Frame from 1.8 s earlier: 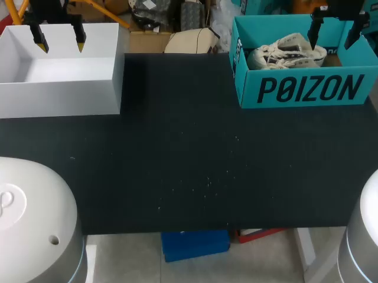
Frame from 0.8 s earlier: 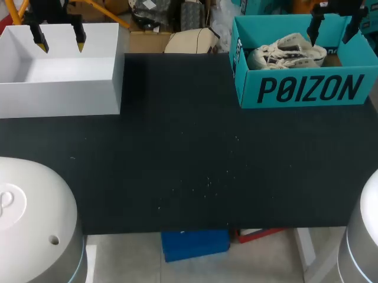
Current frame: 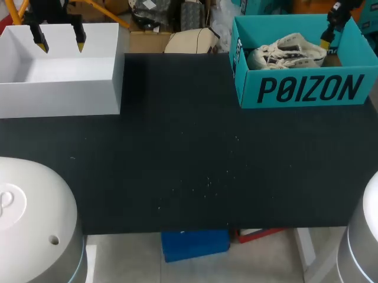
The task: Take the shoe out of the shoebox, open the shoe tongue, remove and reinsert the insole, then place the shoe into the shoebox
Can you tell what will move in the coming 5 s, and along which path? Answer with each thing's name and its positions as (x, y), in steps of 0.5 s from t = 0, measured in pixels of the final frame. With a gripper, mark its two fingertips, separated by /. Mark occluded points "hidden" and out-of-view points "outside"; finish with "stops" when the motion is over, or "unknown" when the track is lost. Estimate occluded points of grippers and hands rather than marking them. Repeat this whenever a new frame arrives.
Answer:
black and cream canvas sneaker: (289, 68) (289, 68) (289, 68) (289, 68) (289, 68) (289, 68) (291, 66) (304, 47) (302, 33) (271, 56) (229, 101)
robot's right gripper: (324, 48)/(336, 32) (314, 48)/(313, 29) (310, 48)/(309, 39) (307, 59)/(306, 53) (304, 69)/(304, 64) (299, 76)/(298, 71) (298, 70)/(298, 69) (310, 41)/(310, 41) (303, 18)/(302, 17) (270, 41)/(270, 41) (221, 97)/(221, 97)

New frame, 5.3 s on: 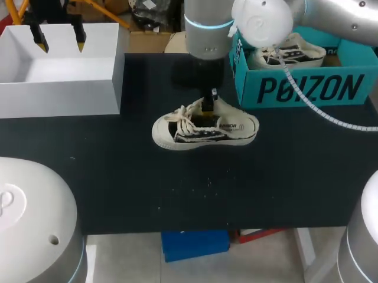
black and cream canvas sneaker: (205, 127) (188, 144) (184, 150) stops
robot's right gripper: (204, 117)/(204, 116) (187, 135)/(187, 135) (184, 134)/(184, 129) (186, 120)/(187, 111) (216, 133)/(213, 108) (225, 131)/(220, 107) (227, 132)/(221, 108) (229, 130)/(226, 106) (228, 147)/(229, 124) (222, 157)/(224, 134) (215, 163)/(217, 141)

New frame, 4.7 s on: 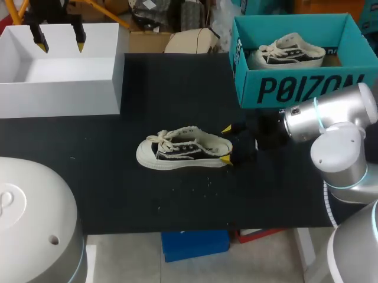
robot's left gripper: (48, 50)/(79, 50) (48, 50)/(79, 50) (47, 50)/(78, 50) (87, 54)/(119, 57) (107, 69)/(139, 71) (105, 70)/(137, 72) (105, 71)/(137, 74) (135, 94)/(167, 99) (154, 104)/(186, 109) (158, 109)/(190, 114) (172, 130)/(202, 137)
robot's right gripper: (219, 159)/(221, 137) (214, 165)/(216, 143) stops

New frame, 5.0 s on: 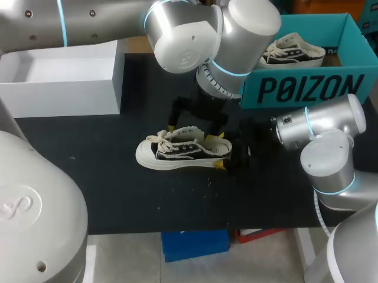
robot's left gripper: (172, 130)/(202, 137) (169, 133)/(197, 143) (173, 136)/(195, 146) (182, 141)/(185, 142) (184, 133)/(184, 134) (171, 129)/(172, 129) (157, 131)/(158, 131) (139, 141)/(148, 143) (119, 142)/(147, 148) (110, 150)/(139, 154) (128, 129)/(149, 135)

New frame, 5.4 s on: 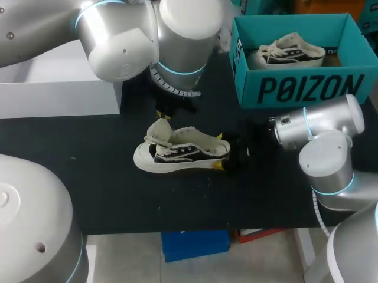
robot's left gripper: (162, 113)/(166, 115) (184, 115)/(184, 115) (184, 119)/(184, 119) (181, 121)/(181, 121) (183, 121)/(183, 121) (192, 133)/(192, 133) (192, 143)/(192, 143) (193, 153)/(193, 153) (195, 162)/(195, 162) (194, 163)/(194, 163) (191, 157)/(190, 164)

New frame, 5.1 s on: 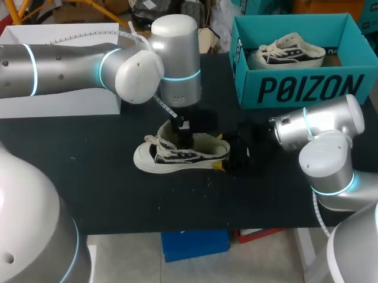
robot's left gripper: (191, 157)/(190, 164) (186, 157)/(186, 165) (183, 152)/(182, 162) (181, 149)/(181, 159) (186, 158)/(186, 158) (187, 150)/(187, 150) (187, 145)/(187, 145) (187, 142)/(187, 142) (194, 140)/(194, 140) (193, 141)/(193, 141) (191, 148)/(191, 148)

